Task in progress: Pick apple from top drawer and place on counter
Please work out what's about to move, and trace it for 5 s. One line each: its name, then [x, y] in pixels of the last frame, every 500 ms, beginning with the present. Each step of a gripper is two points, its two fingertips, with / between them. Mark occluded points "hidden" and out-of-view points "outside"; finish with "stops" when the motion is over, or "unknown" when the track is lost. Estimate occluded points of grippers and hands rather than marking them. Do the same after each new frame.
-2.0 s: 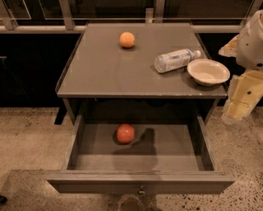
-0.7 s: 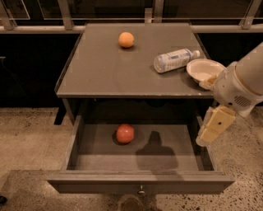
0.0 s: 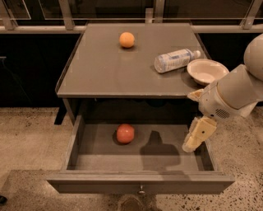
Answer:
robot gripper: [186, 149]/[188, 96] [178, 154]/[186, 105] [170, 159]/[183, 115] [159, 154]/[173, 115] [154, 151]/[168, 113] [150, 151]/[167, 114] [140, 150]/[160, 115] [133, 151]/[152, 116] [124, 150]/[144, 116] [117, 150]/[137, 115] [116, 145]/[130, 119]

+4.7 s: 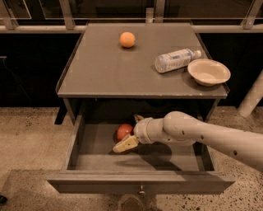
red apple: [125, 134] [125, 133] [125, 133] [127, 132] [132, 129] [141, 124] [145, 117] [143, 108] [136, 97] [129, 81] [123, 70]
robot gripper: [115, 150]/[134, 115] [116, 143]/[129, 120] [116, 141]/[126, 122] [118, 140]/[128, 121] [122, 137]/[132, 119] [130, 133]/[141, 112] [133, 127]/[145, 105] [132, 119]/[143, 96] [126, 109]/[135, 85] [120, 92]/[128, 70] [114, 80]/[122, 60]

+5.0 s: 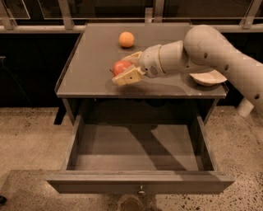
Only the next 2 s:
red apple: [123, 70] [119, 68] stops
robot gripper: [114, 80]/[122, 60] [110, 77]/[118, 58] [109, 75]/[117, 58] stops

